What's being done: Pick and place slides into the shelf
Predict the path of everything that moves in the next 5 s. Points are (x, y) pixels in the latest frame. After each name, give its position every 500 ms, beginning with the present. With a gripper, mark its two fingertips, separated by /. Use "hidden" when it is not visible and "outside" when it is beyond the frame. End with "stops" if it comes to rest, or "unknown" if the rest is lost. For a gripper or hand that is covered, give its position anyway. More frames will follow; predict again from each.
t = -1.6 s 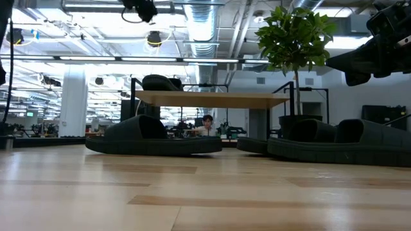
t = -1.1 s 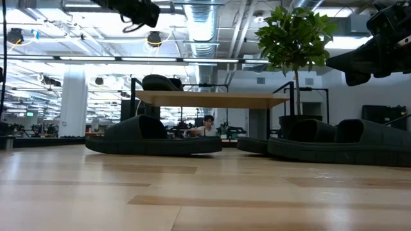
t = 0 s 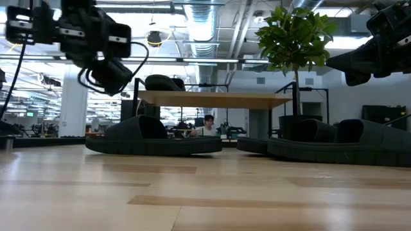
robot's left gripper: (79, 12)/(46, 3) (32, 3)/outside outside outside outside outside (128, 12)/(92, 2) (198, 27)/(175, 17) outside outside outside
robot's right gripper: (327, 64)/(327, 64) (327, 64)/(327, 64) (327, 64)/(327, 64) (327, 64)/(327, 64) (327, 64)/(327, 64) (327, 64)/(327, 64) (326, 59)/(326, 59) (327, 63)/(327, 63) (354, 93)/(354, 93) (372, 102)/(372, 102) (376, 101)/(376, 101)

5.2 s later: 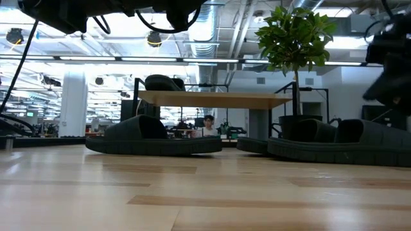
black slide sandal: (349, 144) (349, 144) (349, 144) (350, 144) (350, 144) (349, 144) (348, 144) (347, 144) (341, 141) (339, 121) (341, 91)
robot's right gripper: (367, 100)/(367, 100) (391, 127)/(391, 127) outside outside outside outside/(407, 135) (396, 119)/(394, 131) (397, 126)/(400, 138) (387, 132)/(387, 138) (399, 129)/(399, 129) (393, 88)/(393, 88)

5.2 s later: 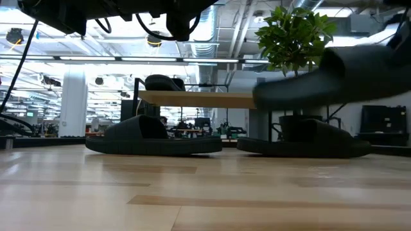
black slide sandal: (342, 80) (349, 60) (356, 45) (361, 43) (357, 40) (353, 36) (351, 34) (353, 28) (353, 22) (352, 18) (345, 16)
robot's left gripper: outside outside (277, 30)/(283, 6) (258, 65)/(267, 51) (263, 52)/(272, 34) (266, 46)/(274, 27) (265, 50)/(273, 31) (266, 48)/(274, 28) (266, 48)/(274, 27) (266, 48)/(274, 27) (268, 39)/(276, 17)
robot's right gripper: (393, 62)/(393, 62) (407, 24)/(407, 24) outside outside outside outside outside outside outside outside outside

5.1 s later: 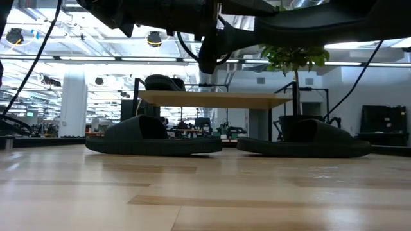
black slide sandal: (344, 15) (339, 17) (337, 18) (326, 20) (294, 3) (238, 3) (220, 15) (200, 32) (208, 37) (212, 43) (210, 47)
robot's left gripper: (268, 39)/(276, 16) (271, 30)/(273, 24) (272, 27)/(274, 23) (269, 28)/(271, 24) (245, 2)/outside (211, 2)/outside (198, 22)/(201, 19) (187, 42)/(190, 39) (202, 41)/(204, 38) (215, 54)/(216, 51) (212, 53)/(214, 51)
robot's right gripper: outside outside outside outside/(394, 42) outside/(409, 59) outside outside outside outside outside outside

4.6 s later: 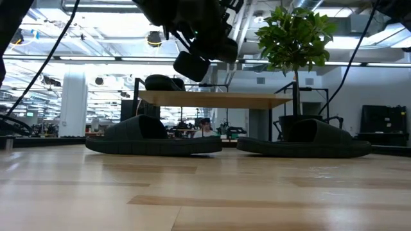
black slide sandal: (213, 44) (210, 48) (204, 62) (201, 73) (200, 73) (199, 76) (198, 77) (202, 82) stops
robot's left gripper: (214, 53)/(216, 50) (212, 54)/(213, 52) (204, 69)/(205, 66) (201, 83)/(202, 80) (198, 78)/(199, 75) (197, 82)/(199, 80) (196, 83)/(197, 80) (195, 85)/(199, 77) (196, 84)/(200, 75) (195, 88)/(201, 78) (195, 89)/(203, 78)

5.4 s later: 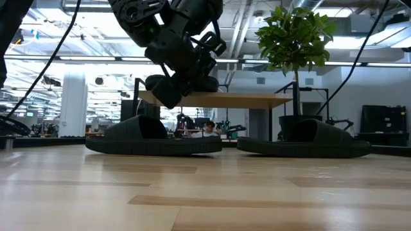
robot's left gripper: (195, 87)/(204, 77) (195, 87)/(205, 77) (195, 88)/(205, 76) (194, 86)/(205, 76) (192, 84)/(204, 73) (196, 87)/(207, 75) (198, 88)/(207, 75) (198, 84)/(206, 70) (199, 81)/(208, 67) (190, 39)/(209, 26) (191, 5)/outside

